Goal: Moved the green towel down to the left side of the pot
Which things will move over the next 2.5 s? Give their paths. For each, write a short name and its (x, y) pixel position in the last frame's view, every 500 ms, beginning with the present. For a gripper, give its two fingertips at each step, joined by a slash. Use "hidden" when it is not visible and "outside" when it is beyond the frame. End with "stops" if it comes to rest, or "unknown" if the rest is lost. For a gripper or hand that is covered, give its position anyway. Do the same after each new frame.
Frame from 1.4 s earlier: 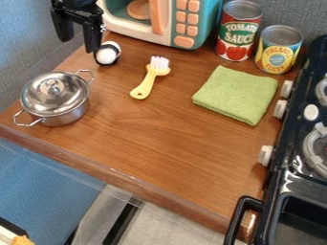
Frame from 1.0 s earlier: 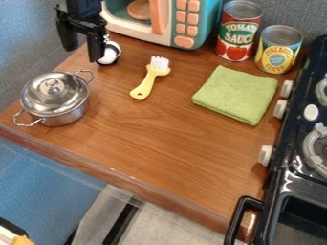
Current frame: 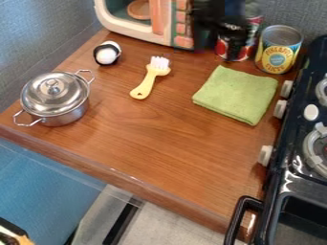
green towel: (236, 95) (236, 95) (235, 94) (216, 116) (197, 139) (182, 157)
black robot gripper: (202, 52)/(233, 59) (222, 78)/(251, 93) (222, 88)/(249, 105) (203, 109)/(230, 128) (185, 130)/(211, 152) (170, 146)/(196, 170)

